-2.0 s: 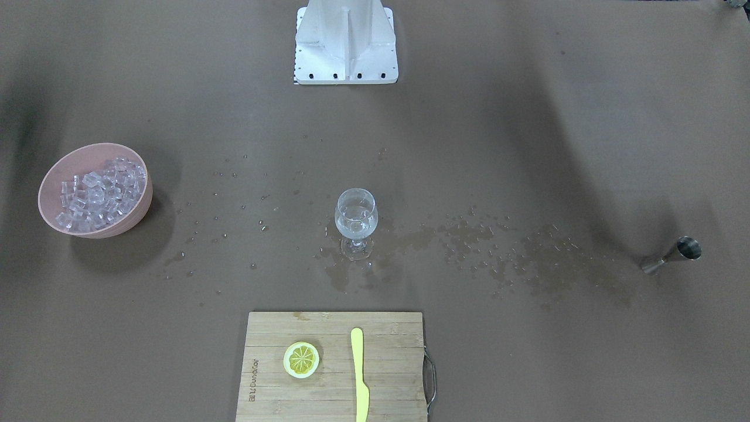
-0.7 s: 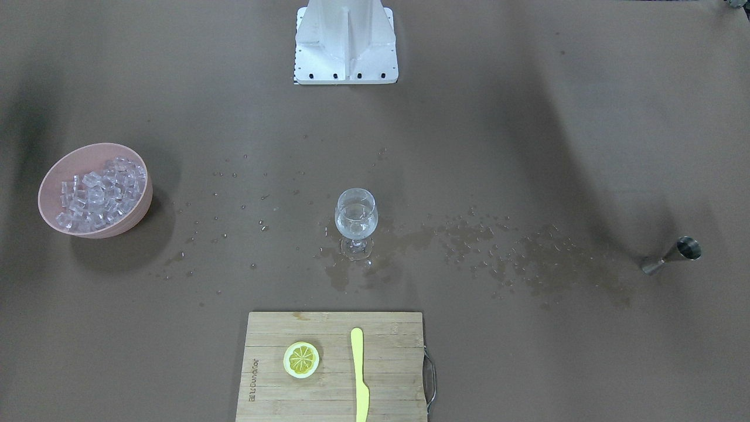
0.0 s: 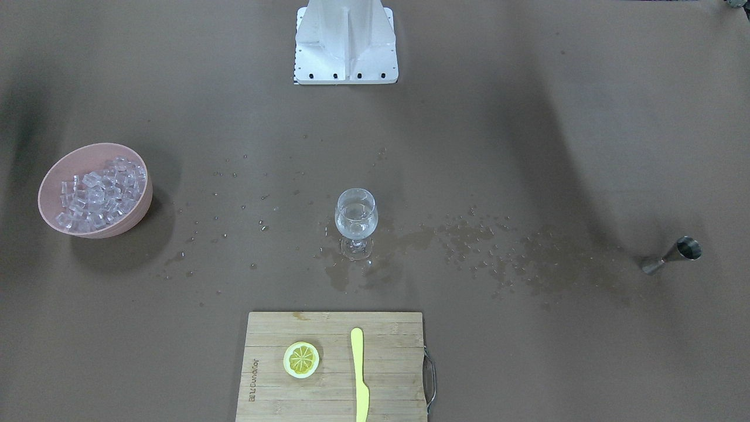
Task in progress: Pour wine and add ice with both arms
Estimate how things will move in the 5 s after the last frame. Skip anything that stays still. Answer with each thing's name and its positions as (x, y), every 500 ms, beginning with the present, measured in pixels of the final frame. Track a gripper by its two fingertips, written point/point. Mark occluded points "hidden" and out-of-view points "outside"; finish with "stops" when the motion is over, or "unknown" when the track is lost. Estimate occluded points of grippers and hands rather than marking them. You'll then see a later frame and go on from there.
robot's left gripper: outside outside outside outside outside outside/(735, 209) outside/(721, 220) (737, 215)/(701, 236) (709, 239)/(676, 260) stops

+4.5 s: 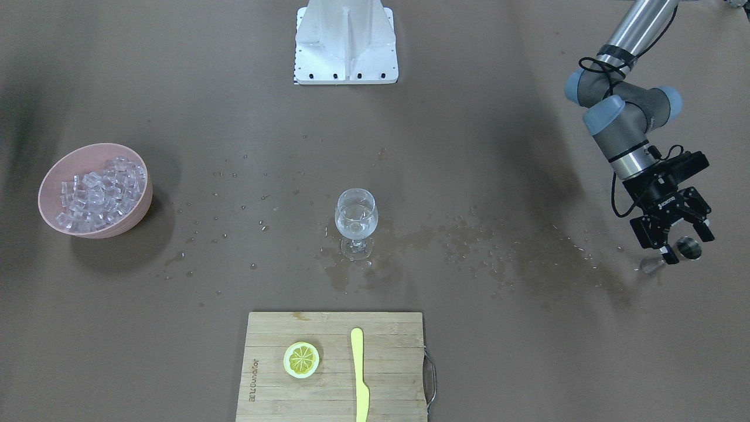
steel jigger: (671, 254) (671, 254) (671, 254) (671, 254) (671, 254) (671, 254) (671, 254) (669, 253) (660, 252) (611, 237) (551, 218)
robot's left gripper: (711, 241)/(677, 262) (710, 243)/(677, 265) (703, 249)/(670, 271) (695, 253)/(664, 272) (683, 262)/(670, 269) (682, 263)/(671, 268) (681, 263)/(671, 268) (679, 263)/(669, 267) (668, 262)/(657, 266) (625, 263)/(611, 263) (546, 251)/(532, 247)

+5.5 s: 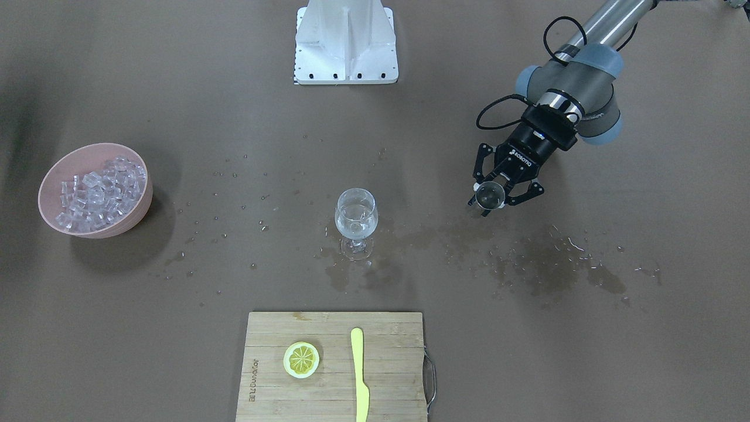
steel jigger: (487, 197) (451, 183) (414, 169) (398, 170) (390, 178) (386, 179) (384, 179) (382, 179) (383, 179) stops
robot's left gripper: (480, 215)/(469, 206) (448, 192)/(439, 181) (413, 186)/(407, 175) (394, 187)/(387, 175) (392, 195)/(385, 183) (391, 194)/(384, 183) (388, 193)/(380, 182) (387, 194)/(379, 183) (385, 193)/(377, 182) (389, 194)/(381, 183) (394, 196)/(386, 185)

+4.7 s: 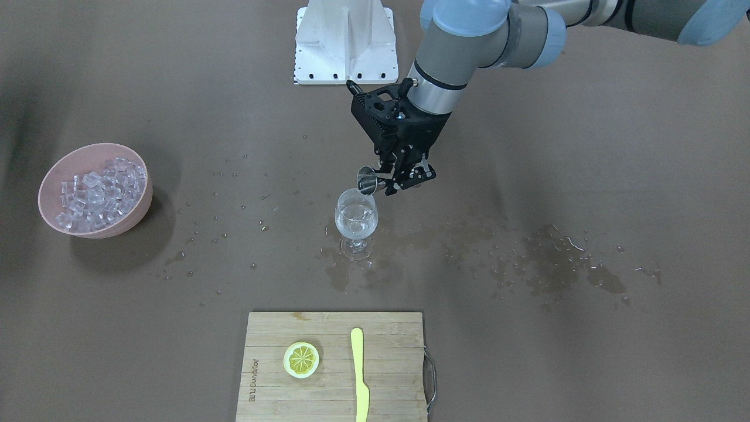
steel jigger: (386, 179) (390, 183) (393, 184) (396, 183) (396, 182) (395, 180) (393, 178) (391, 176) (387, 174) (424, 185) (478, 197)
robot's left gripper: (390, 193)/(382, 183) (395, 197)/(387, 187) (399, 199)/(391, 189) (399, 198)/(392, 189) (402, 198)/(395, 189) (399, 196)/(394, 188) (396, 194)/(391, 187) (392, 189)/(387, 181) (386, 186)/(382, 178) (412, 199)/(404, 190) (474, 209)/(463, 200)

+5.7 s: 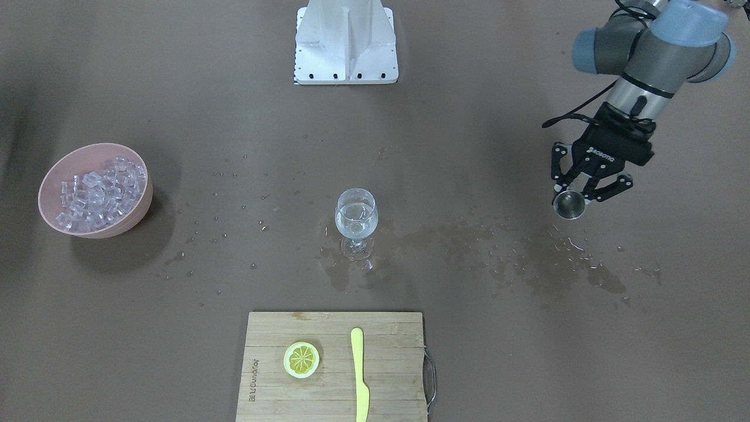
steel jigger: (568, 204) (639, 211) (711, 219) (745, 229) (733, 239) (716, 238) (700, 240) (690, 240) stops
robot's left gripper: (573, 211)/(559, 204) (662, 215)/(647, 211) outside/(740, 223) outside outside/(742, 250) (726, 244)/(718, 251) (709, 246)/(701, 253) (712, 239)/(690, 256) (713, 234)/(684, 255) (717, 230)/(683, 248) (717, 210)/(677, 224)

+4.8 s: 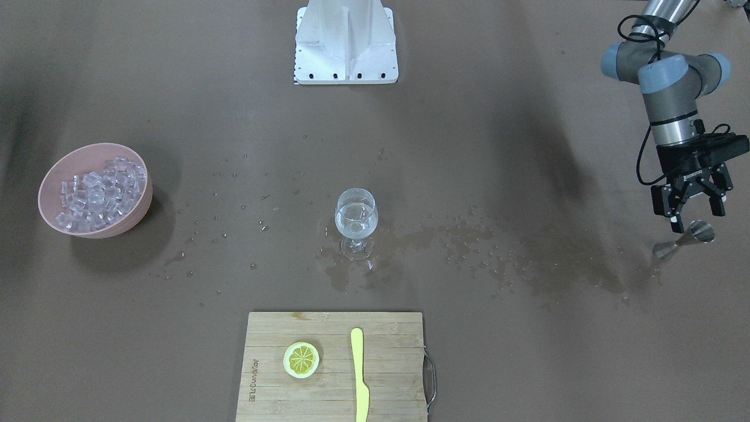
robot's left gripper: (719, 218)/(681, 234) (720, 201)/(677, 211) outside/(726, 185) outside outside outside outside stops
robot's right gripper: outside outside outside outside outside outside (69, 186)/(17, 187) (111, 187)/(62, 188) (119, 191)/(85, 192) (117, 196)/(89, 197) (111, 198)/(97, 199)

